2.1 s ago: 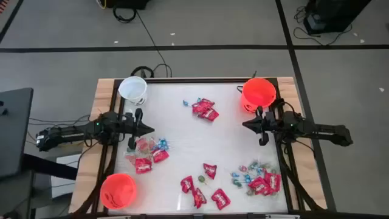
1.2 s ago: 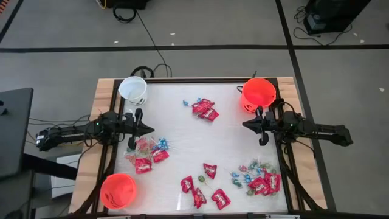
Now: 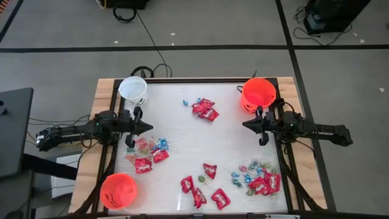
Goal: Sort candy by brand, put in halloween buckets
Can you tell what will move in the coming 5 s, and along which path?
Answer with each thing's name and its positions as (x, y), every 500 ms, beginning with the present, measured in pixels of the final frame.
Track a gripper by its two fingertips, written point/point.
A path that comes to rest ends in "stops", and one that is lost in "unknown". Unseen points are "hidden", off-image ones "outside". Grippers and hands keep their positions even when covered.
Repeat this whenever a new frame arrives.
red candy packet: (206, 104) (206, 104) (206, 104) (206, 104) (206, 104) (206, 104) (205, 101) (204, 96) hidden hidden hidden
robot's left gripper: (153, 127)/(153, 128) (154, 122)/(154, 123) (154, 118)/(154, 118) (155, 106)/(155, 107) (157, 110)/(158, 111) (159, 112)/(161, 116) (165, 113)/(167, 117) (178, 105)/(180, 109) (178, 104)/(180, 109) (178, 105)/(180, 109) (177, 110)/(179, 113)
robot's right gripper: (242, 124)/(242, 123) (245, 115)/(245, 114) (244, 110)/(244, 110) (227, 99)/(227, 98) (210, 100)/(211, 98) (205, 106)/(209, 101) (210, 104)/(211, 103) (209, 96)/(209, 96) (249, 89)/(249, 89) (253, 101)/(255, 101) (247, 89)/(252, 87)

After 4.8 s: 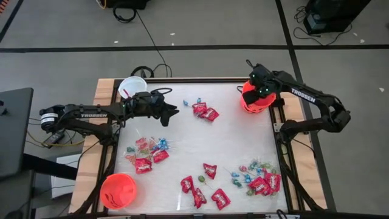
red candy packet: (210, 114) (210, 114) (210, 114) (209, 115) (209, 118) (208, 120) (207, 122) (207, 121) (219, 104) hidden hidden
robot's left gripper: (177, 108)/(179, 112) (177, 111)/(179, 114) (174, 113)/(177, 116) (174, 115)/(177, 118) (175, 116)/(177, 120) (176, 114)/(177, 119) (176, 115)/(177, 120) (176, 116)/(177, 121) (175, 114)/(176, 119) stops
robot's right gripper: (252, 97)/(256, 96) (228, 83)/(232, 81) (211, 105)/(214, 102) (209, 116)/(213, 111) (211, 114)/(212, 113) (212, 109)/(213, 108) (207, 125)/(207, 116) (209, 126)/(210, 120) (216, 107)/(216, 107) (253, 90)/(253, 90) (256, 97)/(259, 96)

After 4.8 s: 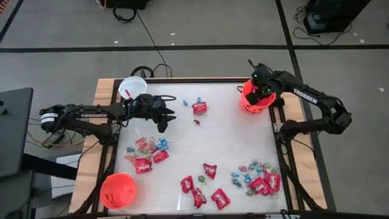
red candy packet: (199, 108) (199, 108) (199, 108) (199, 108) (199, 107) (205, 102) (216, 96) (229, 90) (233, 90) (242, 85) (250, 81)
robot's right gripper: (258, 96)/(258, 96) (251, 93)/(257, 90) (217, 101)/(220, 95) (200, 109)/(203, 104) (202, 112)/(204, 108) (207, 106)/(207, 106) (231, 93)/(231, 93) (240, 90)/(240, 90) (235, 95)/(235, 95) (239, 92)/(239, 92) (258, 90)/(258, 90)

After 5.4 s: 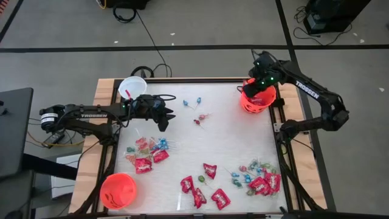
red candy packet: (248, 86) (211, 103) (207, 117) (207, 117) (208, 116) (209, 113) (219, 106) (243, 94) hidden (259, 99) (252, 102)
robot's left gripper: (173, 112)/(175, 116) (173, 110)/(175, 115) (173, 110)/(175, 115) (173, 111)/(175, 115) (173, 111)/(175, 115) (173, 111)/(175, 115) (173, 111)/(175, 115) (173, 110)/(176, 114) (175, 105)/(177, 110) (171, 104)/(173, 108) (164, 110)/(166, 114)
robot's right gripper: (249, 92)/(249, 92) (214, 107)/(214, 107) (210, 118)/(212, 115) (209, 120)/(212, 114) (212, 119)/(215, 114) (214, 118)/(214, 117) (218, 107)/(218, 107) (251, 92)/(251, 92) (251, 101)/(251, 101) (249, 101)/(252, 100) (245, 89)/(249, 88)

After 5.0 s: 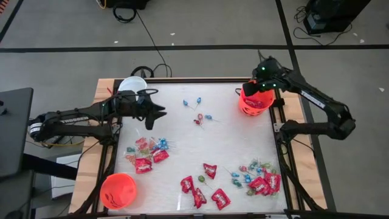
red candy packet: (143, 165) (143, 165) (143, 165) (143, 165) (150, 164) (171, 140) (182, 127) (194, 120) (208, 113) (230, 94) (246, 88)
robot's left gripper: (164, 110)/(166, 114) (149, 139)/(149, 144) (150, 156)/(149, 160) (148, 161)/(147, 167) (156, 162)/(156, 162) (176, 133)/(176, 133) (184, 122)/(184, 122) (188, 119)/(188, 120) (175, 115)/(178, 121) (169, 117)/(171, 123) (165, 121)/(167, 127)
robot's right gripper: (245, 89)/(249, 88) (221, 100)/(224, 98) (206, 122)/(208, 119) (205, 131)/(206, 127) (203, 136)/(204, 133) (188, 139)/(189, 135) (186, 129)/(187, 125) (187, 125)/(188, 125) (205, 117)/(205, 116) (231, 98)/(232, 98) (251, 92)/(252, 92)

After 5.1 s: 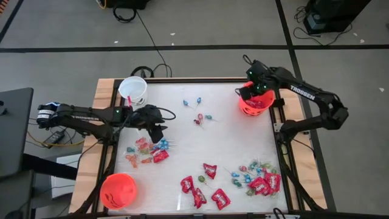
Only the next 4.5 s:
red candy packet: (249, 88) (253, 97) (256, 101) hidden hidden hidden hidden hidden hidden hidden
red candy packet: (160, 156) (160, 156) (160, 156) (160, 156) (161, 156) (161, 156) (170, 148) (182, 136) (192, 122) (196, 121)
blue lollipop: (159, 147) (159, 147) (159, 147) hidden hidden hidden hidden (176, 160) (184, 168) (184, 168)
robot's left gripper: (165, 122)/(167, 127) (166, 122)/(168, 127) (165, 125)/(167, 131) (161, 143)/(161, 149) (159, 153)/(158, 159) (161, 155)/(161, 158) (167, 156)/(167, 156) (182, 135)/(182, 135) (192, 122)/(192, 122) (197, 121)/(197, 121)
robot's right gripper: (251, 94)/(252, 94) (249, 99)/(250, 99) (248, 96)/(254, 95) (244, 89)/(249, 88) (234, 98)/(238, 94) (228, 104)/(231, 100) (217, 120)/(219, 116) (202, 129)/(204, 127) (198, 121)/(199, 119) (199, 118)/(199, 118)

